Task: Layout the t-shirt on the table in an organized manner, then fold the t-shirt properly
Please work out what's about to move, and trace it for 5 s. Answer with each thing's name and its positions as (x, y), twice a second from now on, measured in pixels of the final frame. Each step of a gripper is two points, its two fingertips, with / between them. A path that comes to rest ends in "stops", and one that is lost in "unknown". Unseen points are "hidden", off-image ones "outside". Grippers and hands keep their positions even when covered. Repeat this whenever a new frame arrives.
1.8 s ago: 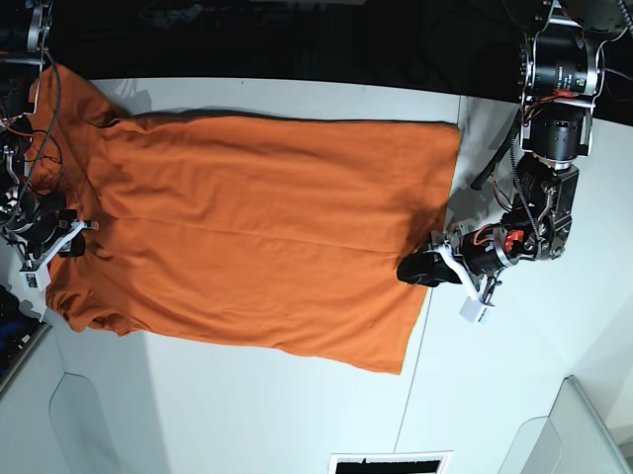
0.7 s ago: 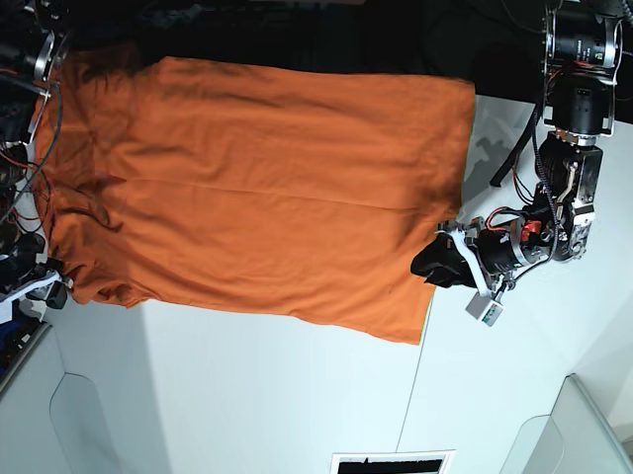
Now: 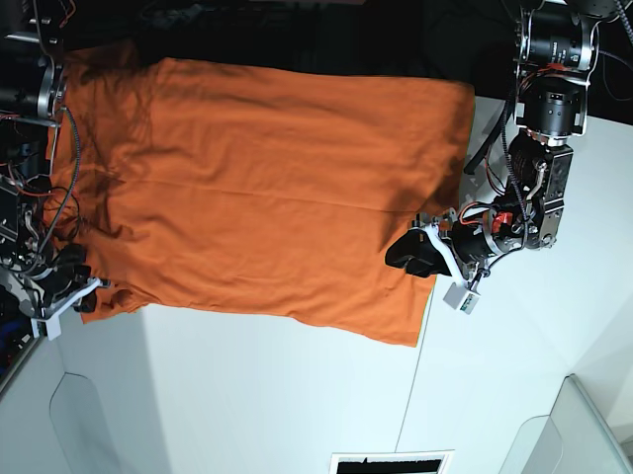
orange t-shirt: (253, 190) (249, 206) (250, 206) (247, 208) (228, 223) (208, 237) (196, 246) (196, 246) (204, 246) (224, 247) (236, 242)
robot's left gripper: (406, 268)/(383, 256) (406, 267)/(383, 255) (411, 271)/(388, 258) (415, 274)/(392, 264) (420, 303)/(397, 295) (437, 293)/(416, 283) (431, 268)/(410, 257) (398, 268)/(378, 259) (364, 276)/(345, 267) (417, 251)/(400, 247) (443, 231)/(428, 228)
robot's right gripper: (88, 317)/(87, 316) (100, 341)/(68, 334) (85, 274)/(69, 268) (67, 260)/(67, 260) (56, 318)/(56, 318) (15, 298)/(15, 298) (42, 281)/(18, 274) (16, 244)/(13, 243) (40, 237)/(40, 237) (46, 235)/(46, 235) (62, 236)/(62, 236)

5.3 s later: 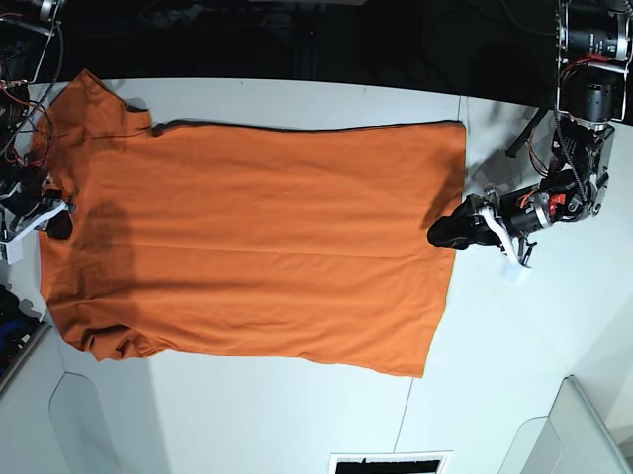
orange t-shirt: (242, 239) (240, 237) (238, 236) (238, 236) (238, 236) (237, 236) (237, 236) (240, 253) (243, 272) stops
robot's left gripper: (445, 231)/(430, 227) (452, 229)/(437, 220) (490, 180)/(474, 171) (490, 166)/(468, 154) (472, 130)/(452, 117) (439, 120)/(419, 102) (435, 109)/(433, 108) (452, 170)/(450, 168) (445, 209)/(443, 208) (489, 217)/(474, 210) (471, 212)/(448, 207)
robot's right gripper: (62, 242)/(62, 242) (17, 247)/(17, 246) (13, 140)/outside (44, 101)/(28, 97) (55, 109)/(38, 105) (83, 116)/(67, 112) (70, 117)/(70, 117) (48, 175)/(47, 175) (51, 214)/(50, 213) (15, 207)/(1, 198) (24, 178)/(7, 164)

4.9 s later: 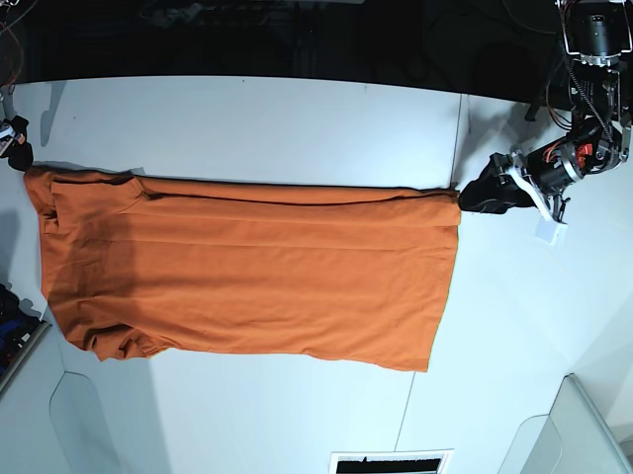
orange t-shirt: (242, 271) (242, 271) (244, 271) (245, 240) (245, 227) stops
robot's left gripper: (481, 212)/(458, 206) (438, 216)/(414, 208) (435, 205)/(434, 205) (448, 165)/(446, 164) (452, 167)/(439, 157) (510, 212)/(491, 199) (497, 288)/(472, 276) (471, 320)/(445, 316) (500, 319)/(478, 314) (513, 218)/(492, 208) (475, 154)/(451, 142)
robot's right gripper: (20, 175)/(2, 163) (50, 201)/(34, 187) (50, 194)/(49, 193) (44, 147)/(43, 147) (44, 152)/(36, 146) outside (19, 285)/(2, 275) (48, 294)/(32, 282) (19, 276)/(3, 265) outside (27, 135)/(17, 126)

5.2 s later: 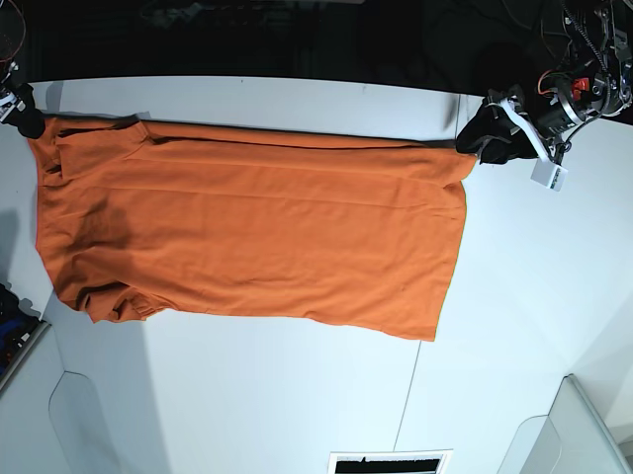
orange t-shirt: (245, 227) (245, 227) (244, 226) (242, 204) (240, 186) stops
robot's left gripper: (479, 163)/(453, 150) (485, 182)/(456, 171) (443, 170)/(432, 166) (435, 138)/(433, 137) (433, 133)/(431, 132) (437, 146)/(434, 144) (452, 152)/(432, 141) (484, 179)/(464, 167) (495, 201)/(475, 188) (499, 248)/(473, 234) (463, 295)/(437, 287)
robot's right gripper: (33, 138)/(23, 127) (42, 149)/(32, 138) (46, 147)/(45, 145) (43, 114)/(42, 113) (37, 113)/(36, 113) (31, 136)/(30, 136) (28, 143)/(11, 136) outside (11, 227)/outside (52, 295)/(33, 288) (70, 278)/(47, 270)

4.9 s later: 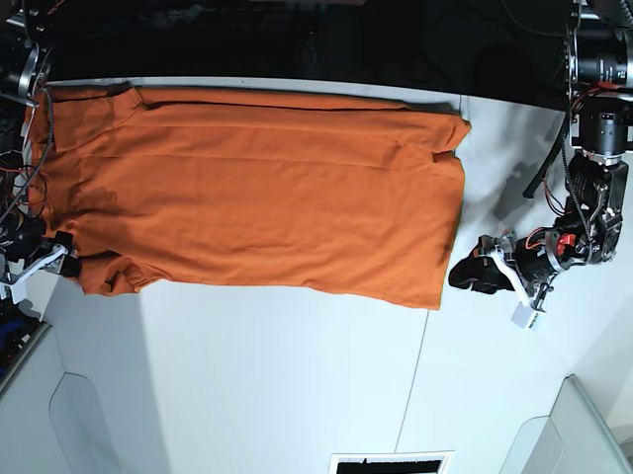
orange t-shirt: (240, 191) (240, 191) (241, 190) (242, 186) (241, 172) (240, 164) (239, 157) (238, 153) (238, 154) (237, 155) (238, 159)
robot's left gripper: (472, 291)/(447, 283) (441, 305)/(414, 297) (425, 295)/(424, 294) (433, 278)/(432, 278) (443, 250)/(442, 249) (445, 196)/(441, 193) (462, 228)/(455, 222) (331, 164)/(326, 151) (191, 119)/(183, 109) (194, 121)/(187, 109) (195, 137)/(188, 126)
robot's right gripper: (71, 279)/(48, 272) (73, 276)/(50, 269) (68, 269)/(67, 268) (51, 271)/(49, 271) (37, 235)/(35, 235) (30, 208)/(28, 208) (30, 207)/(28, 207) (34, 206)/(33, 206) (37, 205)/(36, 205) (38, 207)/(37, 207) (26, 180)/(25, 180)

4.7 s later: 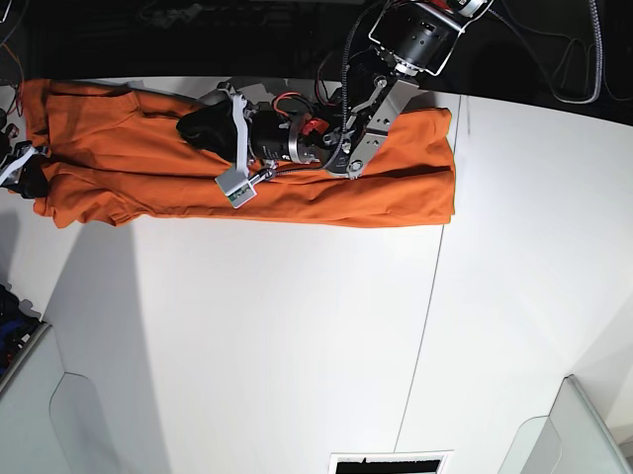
orange t-shirt: (237, 158) (238, 160) (240, 160) (242, 161) (242, 161) (242, 161) (242, 162) (238, 172) (236, 176) (237, 173) (238, 171)
robot's left gripper: (196, 133)/(188, 123) (195, 137)/(188, 126) (198, 134)/(190, 123) (191, 168)/(183, 156) (417, 249)/(402, 244) (485, 155)/(473, 158) (438, 155)/(425, 158) (416, 182)/(401, 184) (423, 179)/(409, 180) (484, 235)/(466, 231) (485, 193)/(466, 190)
robot's right gripper: (39, 202)/(37, 202) (36, 159)/(24, 161) outside (47, 184)/(47, 184) (70, 162)/(70, 162) (70, 162)/(70, 162) (71, 161)/(70, 162) (74, 161)/(74, 161) (66, 163)/(66, 163) (64, 169)/(63, 169) (64, 171)/(64, 171)

